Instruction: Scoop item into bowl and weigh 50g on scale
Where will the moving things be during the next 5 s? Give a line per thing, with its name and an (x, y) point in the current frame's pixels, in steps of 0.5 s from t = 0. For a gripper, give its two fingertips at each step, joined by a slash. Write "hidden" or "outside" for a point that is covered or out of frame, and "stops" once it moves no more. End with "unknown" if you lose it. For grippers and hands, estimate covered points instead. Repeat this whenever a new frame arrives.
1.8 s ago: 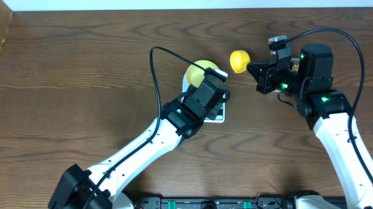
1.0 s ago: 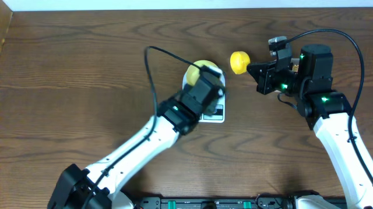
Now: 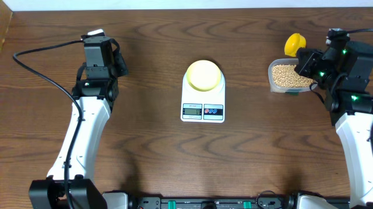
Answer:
yellow measuring scoop: (297, 46) (286, 50) (276, 54) (269, 58) (266, 61) (263, 61) (263, 62) stops
robot's left gripper: (105, 58)/(110, 57) (101, 54)/(126, 48) (122, 83)/(148, 83) (122, 97)/(151, 109) (133, 87)/(156, 110) (137, 84)/(158, 105) (142, 82)/(162, 104) (141, 78)/(162, 100) (141, 77)/(162, 98) (142, 82)/(162, 103) (145, 86)/(164, 109)
robot's right gripper: (298, 50)/(298, 50) (290, 52)/(290, 52) (275, 58)/(275, 58) (270, 64)/(270, 64) (269, 64)/(269, 64) (267, 65)/(267, 65) (267, 65)/(267, 65) stops

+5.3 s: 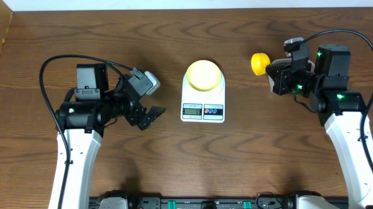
yellow measuring scoop: (262, 64) (262, 65) (271, 61) (279, 57) (287, 54) (296, 52) (303, 45) (306, 36) (304, 50) (301, 57) (304, 60)
robot's right gripper: (267, 68)/(267, 68) (266, 69)/(266, 69) (266, 71)/(266, 71) (272, 72)/(272, 72) (291, 54)/(291, 54) (303, 49)/(303, 49) (309, 38)/(309, 38) (311, 34)/(311, 34) (305, 47)/(305, 47) (302, 54)/(302, 54) (302, 57)/(302, 57)

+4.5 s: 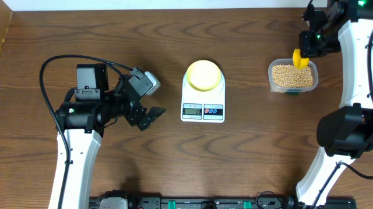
yellow measuring scoop: (301, 57) (304, 60) (307, 63) (308, 66) (308, 69) (303, 71) (298, 73) (296, 74) (296, 74) (299, 73) (305, 71)
robot's right gripper: (302, 54)/(302, 54) (302, 57)/(302, 57) (308, 58)/(308, 58) (308, 61)/(308, 61) (308, 65)/(308, 65) (307, 67)/(307, 67) (297, 69)/(297, 69) (291, 71)/(291, 71) (300, 72)/(300, 72) (302, 71)/(302, 71) (316, 70)/(316, 70)

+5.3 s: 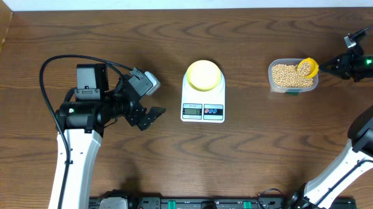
yellow measuring scoop: (309, 68) (304, 64) (271, 58) (242, 58) (230, 62) (220, 65) (213, 64) (210, 65) (209, 62) stops
robot's right gripper: (320, 67)/(320, 67) (315, 64)/(315, 64) (279, 55)/(279, 55) (255, 55)/(255, 55) (232, 63)/(232, 63) (222, 66)/(222, 66) (219, 61)/(219, 61) (217, 62)/(217, 62) (216, 60)/(216, 60) stops

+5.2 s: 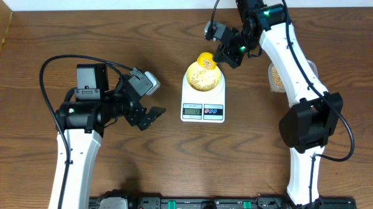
yellow measuring scoop: (208, 61) (209, 62) (209, 62) (207, 63) (208, 61) (248, 38) (287, 47) (296, 58) (305, 69) (304, 73) (291, 76)
robot's right gripper: (215, 60)/(215, 60) (215, 61)/(215, 61) (215, 61)/(215, 61) (213, 63)/(213, 63) (215, 61)/(215, 61) (257, 37)/(257, 37) (293, 46)/(293, 46) (302, 66)/(302, 66) (305, 65)/(305, 65) (303, 68)/(303, 68) (286, 72)/(286, 72)

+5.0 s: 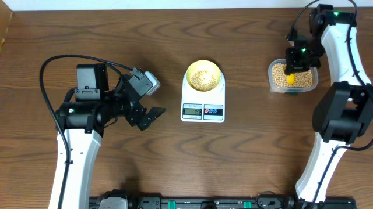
yellow measuring scoop: (291, 76) (296, 75) (301, 75) (305, 71) (310, 67) (303, 64) (286, 61) (260, 59) (233, 60) (219, 62) (212, 65)
robot's right gripper: (286, 72)/(286, 72) (294, 73)/(294, 73) (311, 72)/(311, 72) (316, 69)/(316, 69) (324, 66)/(324, 66) (320, 66)/(320, 66) (301, 61)/(301, 61) (269, 58)/(269, 58) (243, 58)/(243, 58) (227, 60)/(227, 60) (221, 61)/(221, 61)

